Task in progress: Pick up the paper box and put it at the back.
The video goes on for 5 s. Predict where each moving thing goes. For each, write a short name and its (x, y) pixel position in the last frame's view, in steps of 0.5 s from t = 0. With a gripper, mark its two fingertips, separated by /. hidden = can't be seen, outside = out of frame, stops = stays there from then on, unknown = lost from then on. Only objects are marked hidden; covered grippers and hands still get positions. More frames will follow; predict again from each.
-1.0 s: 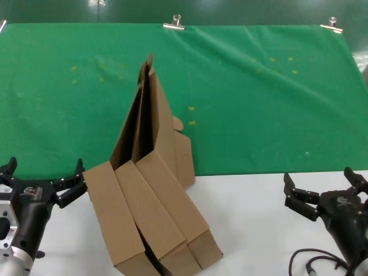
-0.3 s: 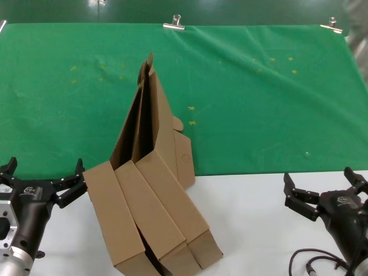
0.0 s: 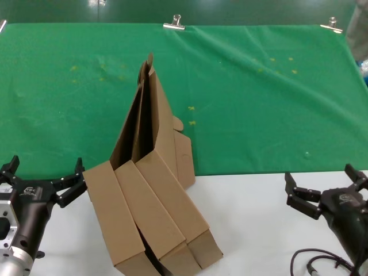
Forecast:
brown cardboard box: (174, 171) (172, 171) (172, 171) (172, 171) (172, 171) (198, 154) (261, 111) (325, 68) (302, 78) (278, 89) (266, 96)
left gripper: (16, 156)/(80, 158) (23, 152)/(75, 154) (37, 148)/(66, 150) (45, 148)/(59, 149) (49, 148)/(55, 148) (49, 148)/(55, 148) (49, 148)/(55, 148) (49, 148)/(55, 148) (46, 148)/(57, 148) (42, 148)/(60, 148) (34, 150)/(66, 151)
right gripper: (287, 173)/(348, 165) (307, 189)/(357, 149) (265, 275)/(277, 199) (227, 273)/(233, 209) (203, 266)/(206, 221) (217, 238)/(223, 214) (259, 187)/(263, 173) (301, 136)/(302, 132) (293, 140)/(294, 136) (285, 144)/(286, 140) (282, 140)/(295, 131)

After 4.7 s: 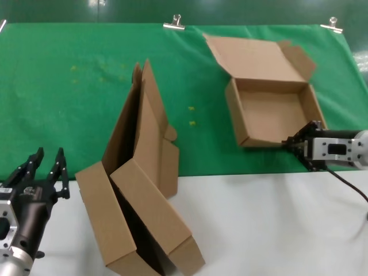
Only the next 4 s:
brown cardboard box: (269, 93) (265, 97) (261, 102) stops
brown cardboard box: (116, 191) (119, 192) (121, 193) stops
left gripper: (41, 148)/(61, 148) (30, 152)/(70, 153) (19, 156)/(78, 157) (14, 158)/(80, 160) stops
right gripper: (282, 145)/(282, 141) (282, 136)/(303, 125) (282, 127)/(324, 108) (280, 162)/(334, 144) (279, 169)/(337, 154) (280, 168)/(339, 155) (281, 168)/(340, 158) (283, 170)/(343, 163) (286, 174)/(346, 167)

